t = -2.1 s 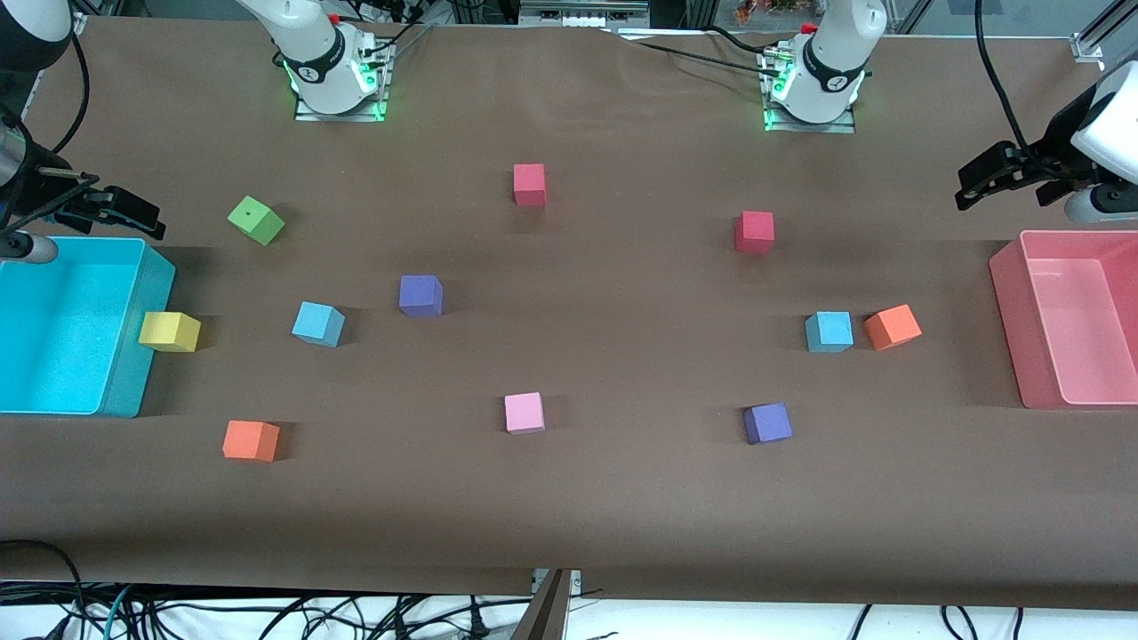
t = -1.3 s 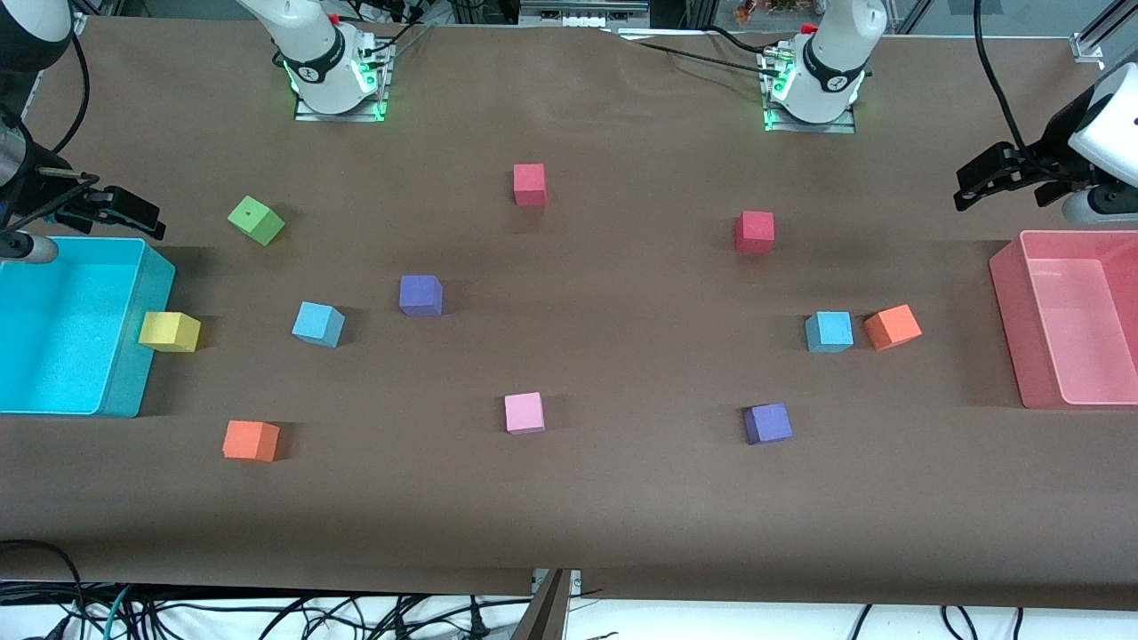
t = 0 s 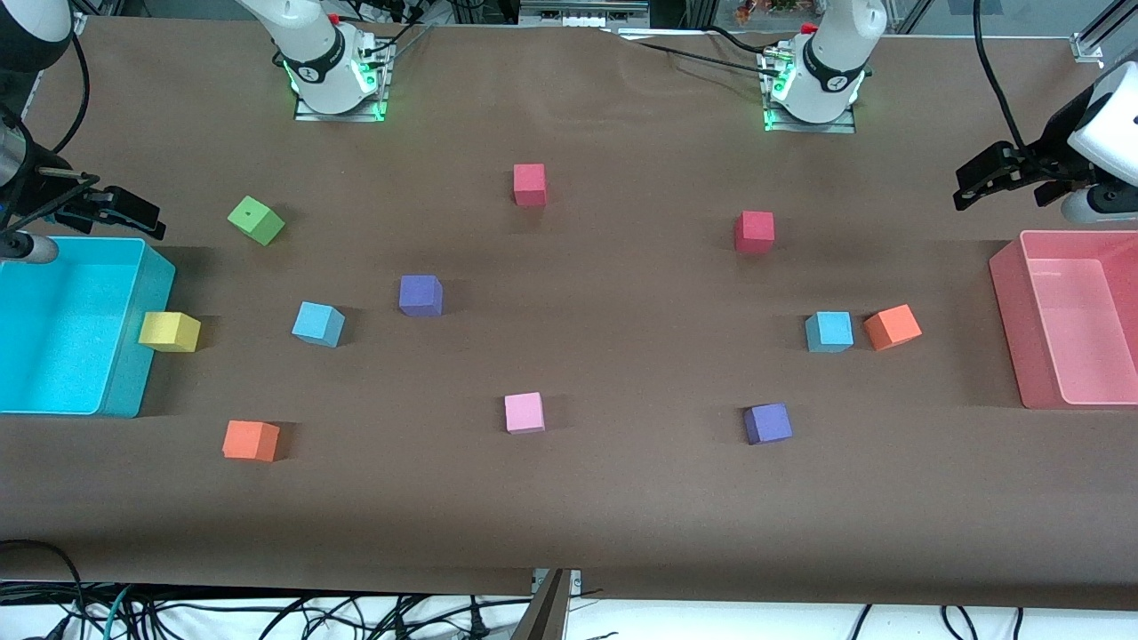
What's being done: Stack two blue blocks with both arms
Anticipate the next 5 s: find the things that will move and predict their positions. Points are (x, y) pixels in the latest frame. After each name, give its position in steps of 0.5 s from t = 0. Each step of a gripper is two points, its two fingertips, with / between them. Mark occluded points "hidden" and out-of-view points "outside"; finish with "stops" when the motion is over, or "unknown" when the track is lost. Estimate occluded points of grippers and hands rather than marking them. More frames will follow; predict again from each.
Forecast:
robot's right gripper: (94, 228)/(160, 234) (94, 228)/(160, 234) (94, 228)/(160, 233) (110, 235)/(175, 239) (195, 281)/(255, 283) (252, 319)/(304, 324) (275, 321)/(323, 327) (282, 319)/(328, 325) (288, 319)/(333, 325) (303, 321)/(331, 324) (304, 323)/(330, 325)

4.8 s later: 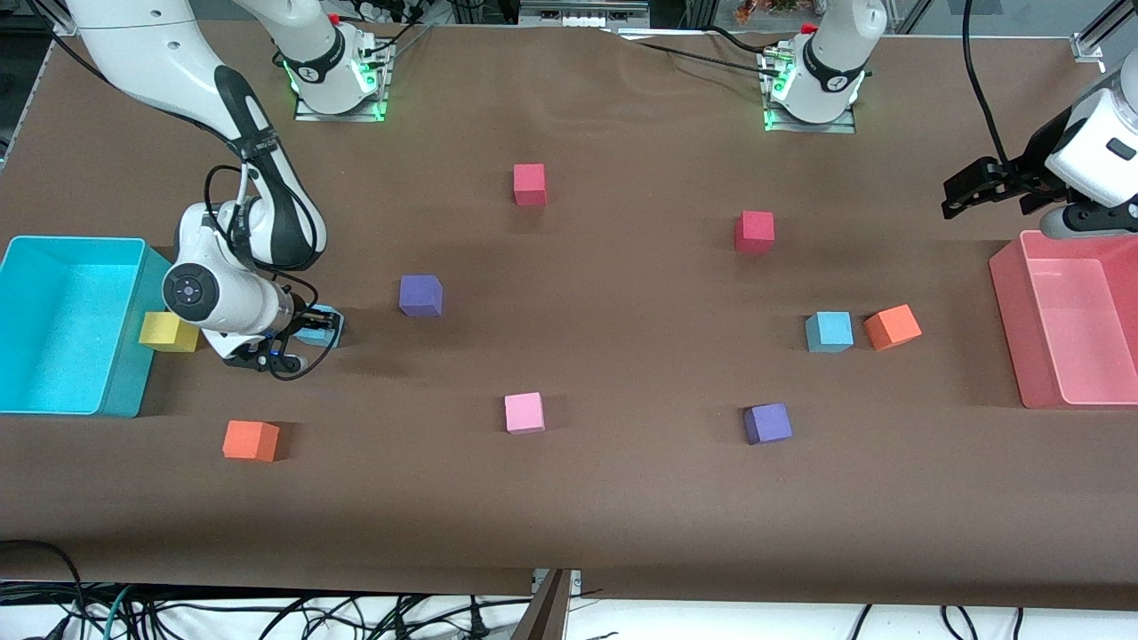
light blue block: (318, 324) (342, 325) (468, 310) (556, 294) (581, 285) stops
robot's left gripper: (947, 211)/(1019, 207) (947, 211)/(1019, 206) (949, 211)/(1021, 206) (950, 212)/(1021, 207) (949, 213)/(1019, 207) (946, 213)/(1016, 207) (939, 229)/(1007, 223) (893, 270)/(952, 266) (873, 282)/(929, 279) (835, 313)/(884, 312) (810, 320)/(858, 320)
robot's right gripper: (303, 321)/(330, 324) (327, 322)/(355, 322) (460, 298)/(488, 299) (539, 285)/(566, 287) (569, 280)/(594, 281) (564, 282)/(609, 282) (564, 287)/(611, 286) (516, 299)/(566, 286) (508, 317)/(549, 287) (526, 306)/(556, 269) (535, 308)/(553, 266)

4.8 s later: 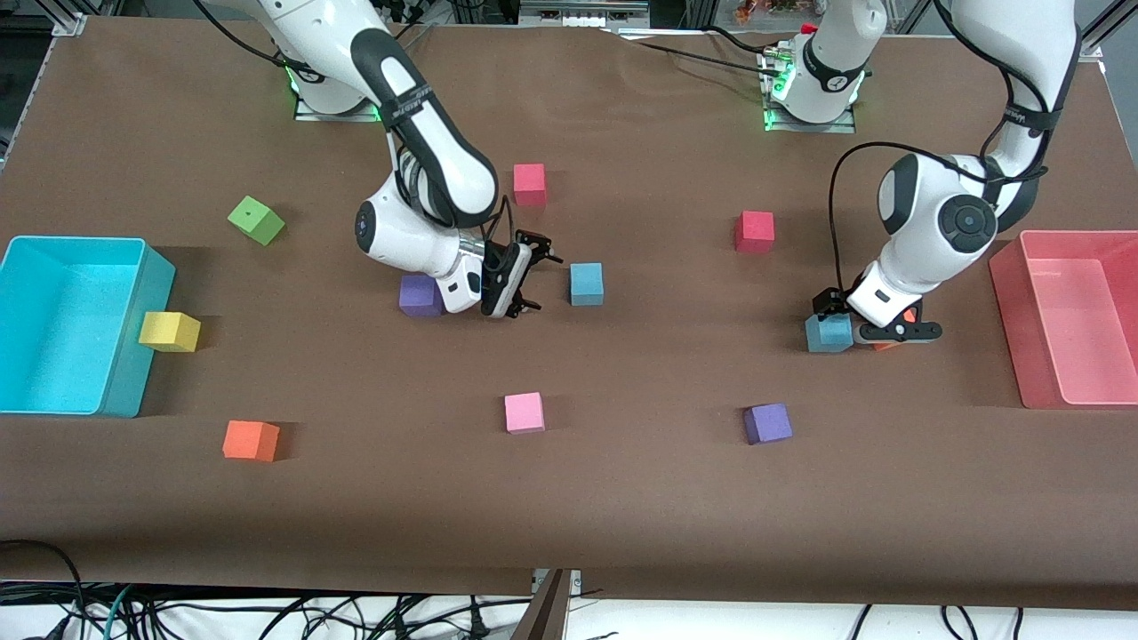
light blue block: (829, 331) (829, 331) (829, 331) (829, 331) (829, 331) (829, 331) (828, 331) (822, 332) (749, 311) (640, 283) (590, 272)
robot's left gripper: (820, 317)/(868, 316) (800, 323)/(847, 324) (802, 324)/(848, 325) (805, 325)/(851, 326) (805, 326)/(851, 327) (806, 323)/(852, 325) (812, 328)/(841, 329) (818, 335)/(847, 336) (748, 309)/(779, 309) (622, 270)/(652, 266) (582, 265)/(610, 260)

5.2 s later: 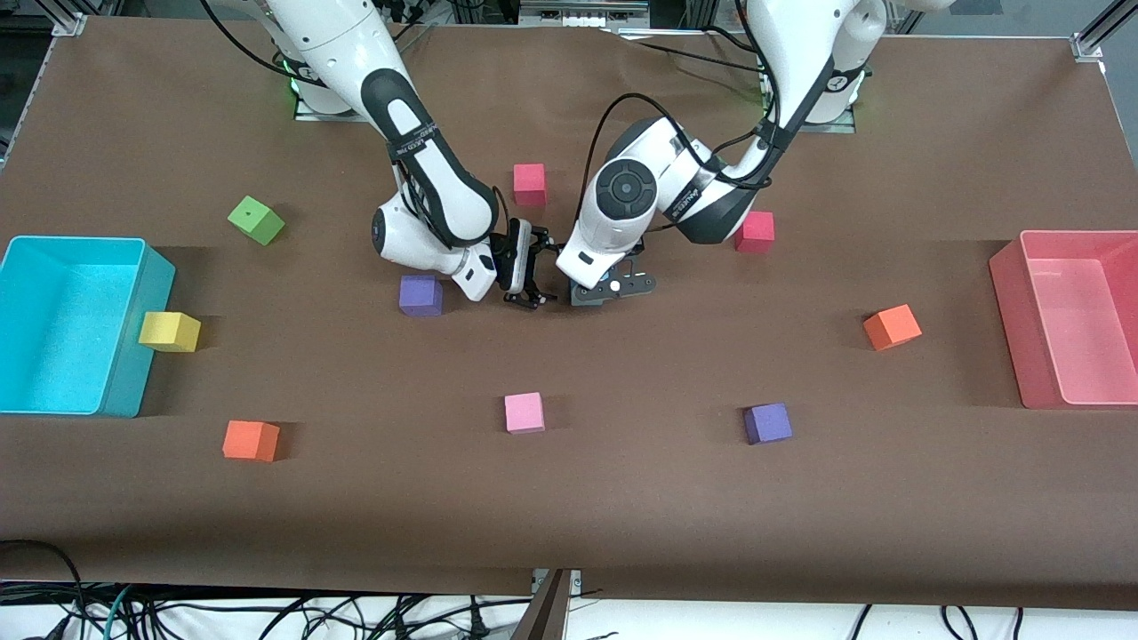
robot's left gripper: (578, 263)/(607, 258) (577, 260)/(606, 257) (572, 261)/(601, 257) (571, 262)/(599, 259) (565, 266)/(610, 260) (562, 267)/(609, 262) (564, 279)/(612, 272) (616, 302)/(666, 287) (749, 290)/(806, 271) (913, 261)/(979, 254) (927, 249)/(998, 246)
robot's right gripper: (554, 296)/(560, 252) (554, 296)/(560, 252) (554, 296)/(560, 252) (554, 296)/(560, 252) (555, 296)/(561, 252) (555, 296)/(561, 252) (555, 295)/(560, 251) (526, 284)/(531, 238) (445, 253)/(452, 202) (266, 242)/(311, 203) (138, 232)/(209, 235)

